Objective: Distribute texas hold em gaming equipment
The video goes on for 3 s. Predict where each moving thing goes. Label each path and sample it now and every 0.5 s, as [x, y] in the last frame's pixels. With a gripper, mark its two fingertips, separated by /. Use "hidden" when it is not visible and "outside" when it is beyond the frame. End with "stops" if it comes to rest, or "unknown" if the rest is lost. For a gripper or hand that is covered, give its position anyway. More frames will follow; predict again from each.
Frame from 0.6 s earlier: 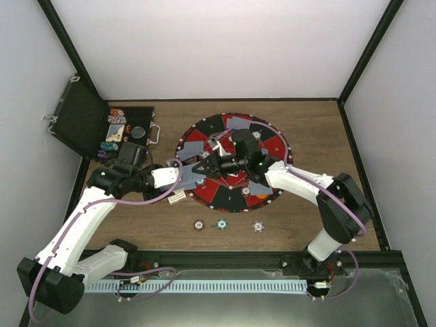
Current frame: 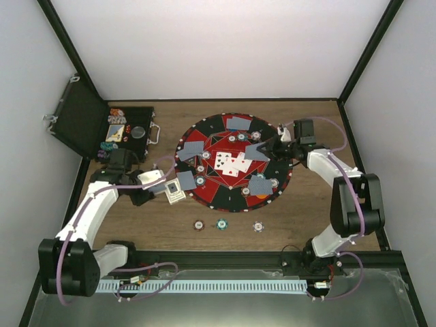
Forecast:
deck of blue-backed cards: [156, 187] [154, 199] [155, 204] stops
robot's left gripper: [150, 183]/[155, 196] [150, 197]/[154, 210] [149, 191]/[155, 213] [150, 158]/[164, 178] [141, 147]/[163, 154] [128, 154]/[153, 156] [123, 150]/[148, 150]
robot's right gripper: [257, 149]/[257, 149] [260, 155]/[261, 156] [259, 152]/[271, 160] [274, 130]/[296, 140] [301, 153]/[325, 163] [303, 155]/[328, 164] [289, 152]/[314, 154]

